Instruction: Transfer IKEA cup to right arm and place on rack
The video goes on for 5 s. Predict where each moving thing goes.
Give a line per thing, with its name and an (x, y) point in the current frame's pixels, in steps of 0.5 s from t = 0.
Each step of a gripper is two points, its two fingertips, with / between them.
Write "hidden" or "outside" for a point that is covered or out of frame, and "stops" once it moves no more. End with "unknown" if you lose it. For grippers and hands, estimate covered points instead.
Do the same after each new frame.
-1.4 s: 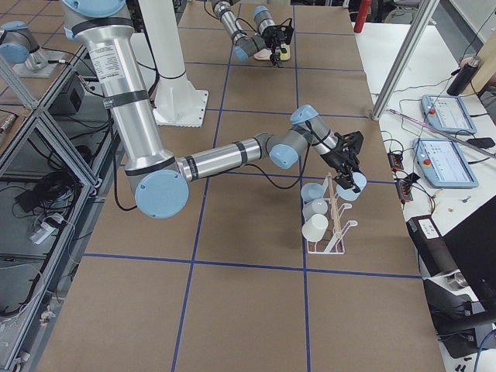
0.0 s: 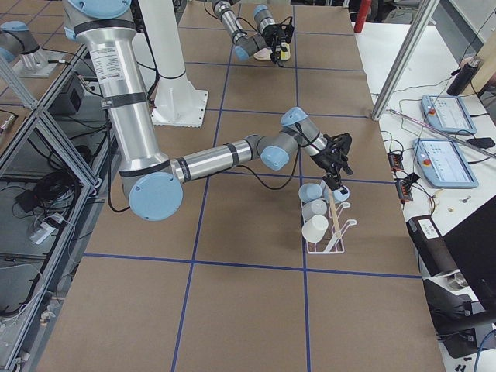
robot's left gripper: (282, 65)/(285, 51) (291, 63)/(291, 52) (310, 44)/(307, 41) (320, 21)/(315, 25) (306, 17)/(302, 22) (295, 19)/(291, 25) (282, 33)/(277, 39) (279, 36)/(275, 42) (280, 37)/(276, 43) (283, 37)/(280, 42) (285, 40)/(283, 45)
robot's right gripper: (351, 176)/(346, 192) (345, 158)/(342, 176) (329, 141)/(326, 160) (316, 132)/(314, 151) (304, 121)/(302, 140) (299, 117)/(296, 137) stops

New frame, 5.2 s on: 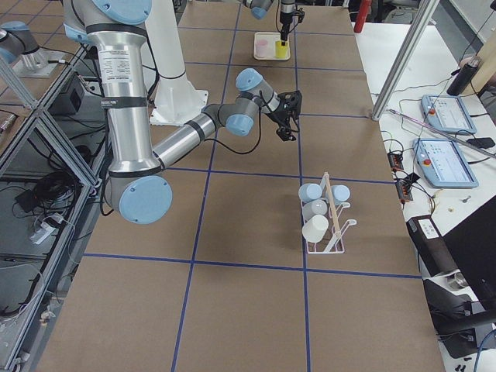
yellow cup: (281, 49) (286, 46) (291, 43) (296, 40) (298, 47) (298, 47) (297, 45) (286, 46) (283, 48) (280, 50) (278, 50)
robot's left gripper: (285, 41)/(283, 45) (284, 43)/(283, 45) (286, 40)/(286, 40) (296, 33)/(296, 34) (297, 42)/(298, 42) (298, 49)/(298, 49) (295, 47)/(295, 47) (282, 51)/(282, 51) (276, 54)/(276, 53) stops
robot's right gripper: (297, 120)/(294, 139) (297, 120)/(294, 139) (297, 119)/(294, 138) (294, 111)/(291, 130) (287, 89)/(281, 109) (278, 61)/(269, 81) (275, 45)/(263, 64) (279, 46)/(266, 63) (282, 46)/(269, 63) stops

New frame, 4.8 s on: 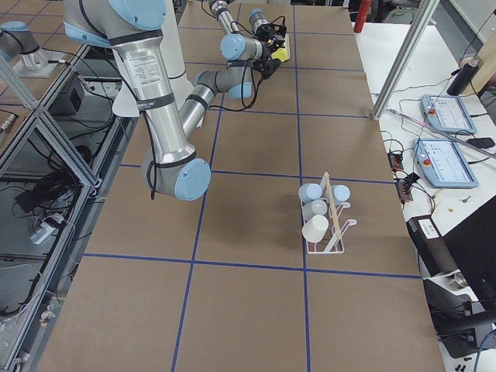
robot's left gripper: (276, 54)/(276, 54) (272, 56)/(272, 56) (270, 57)/(270, 57) (270, 57)/(270, 56) (269, 59)/(270, 55) (271, 63)/(273, 45) (278, 61)/(280, 44) (292, 55)/(290, 40) (307, 39)/(301, 26) (311, 37)/(307, 26) (313, 43)/(309, 36)
robot's right gripper: (283, 47)/(269, 64) (283, 47)/(269, 64) (284, 48)/(269, 65) (283, 48)/(270, 63) (283, 48)/(273, 60) (287, 48)/(277, 59) (294, 55)/(284, 67) (308, 72)/(298, 86) (329, 90)/(318, 105) (342, 106)/(333, 122) (357, 132)/(353, 148)

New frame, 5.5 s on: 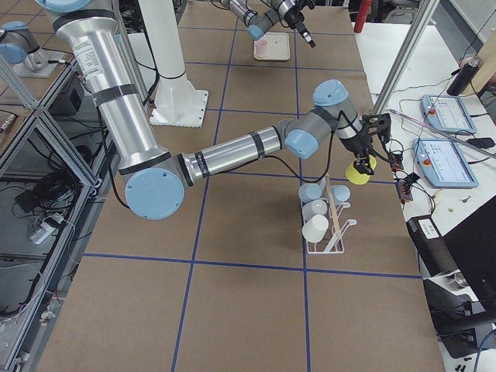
yellow cup: (360, 170) (358, 181) (356, 191) (354, 201) (351, 205) (348, 208) (345, 212) stops
robot's left gripper: (314, 46)/(311, 41) (314, 46)/(311, 42) (314, 47)/(310, 42) (314, 47)/(310, 42) (314, 47)/(310, 42) (314, 47)/(310, 42) (314, 47)/(310, 42) (321, 43)/(316, 42) (323, 27)/(316, 33) (300, 22)/(295, 30) (285, 21)/(280, 29)
robot's right gripper: (373, 160)/(372, 175) (378, 178)/(378, 193) (372, 185)/(371, 200) (365, 190)/(364, 205) (362, 193)/(361, 207) (358, 196)/(358, 210) (356, 190)/(355, 210) (356, 172)/(356, 192) (344, 143)/(340, 164) (336, 136)/(332, 156) (326, 126)/(322, 146)

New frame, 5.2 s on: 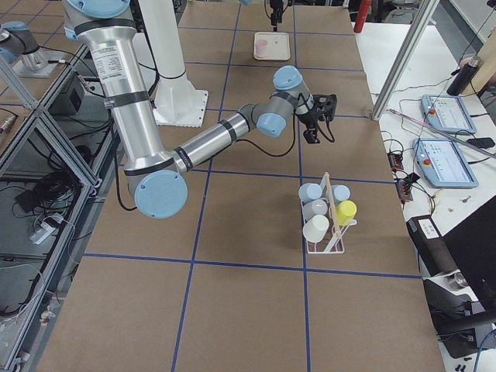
pink cup: (261, 48) (261, 48) (260, 48) (264, 47) (274, 46) (285, 44) (281, 45) (277, 45) (275, 45) stops
robot's left gripper: (280, 23)/(275, 31) (266, 34)/(261, 40) (261, 40)/(257, 45) (261, 43)/(261, 43) (277, 31)/(276, 32) (284, 40)/(284, 40) (280, 51)/(280, 50) (272, 52)/(272, 52) stops
robot's right gripper: (322, 122)/(318, 142) (317, 119)/(313, 139) (316, 118)/(312, 138) (316, 118)/(311, 138) (312, 110)/(307, 130) (299, 84)/(290, 103) (295, 57)/(282, 76) (292, 50)/(278, 67) (293, 50)/(277, 66) (292, 49)/(276, 65) (288, 47)/(272, 63)

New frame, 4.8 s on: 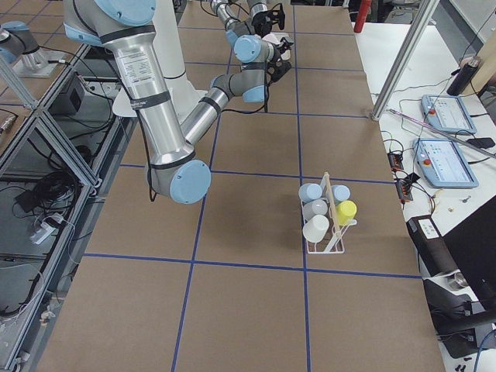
pink cup: (271, 44) (270, 44) (270, 44) (269, 44) (269, 44) (289, 72) (315, 108) (340, 144) (369, 178) (379, 199) (374, 212)
robot's left gripper: (270, 53)/(270, 53) (270, 53)/(270, 52) (270, 52)/(270, 52) (270, 53)/(270, 53) (270, 53)/(270, 52) (272, 57)/(272, 43) (290, 55)/(290, 44) (315, 36)/(313, 37) (319, 20)/(315, 25) (317, 16)/(312, 22) (317, 15)/(311, 22)
robot's right gripper: (289, 48)/(274, 64) (287, 48)/(271, 64) (285, 49)/(271, 64) (284, 48)/(270, 63) (283, 50)/(272, 61) (290, 57)/(279, 69) (319, 100)/(311, 115) (356, 139)/(352, 155) (389, 171)/(387, 185) (397, 193)/(394, 208) (388, 205)/(384, 222)

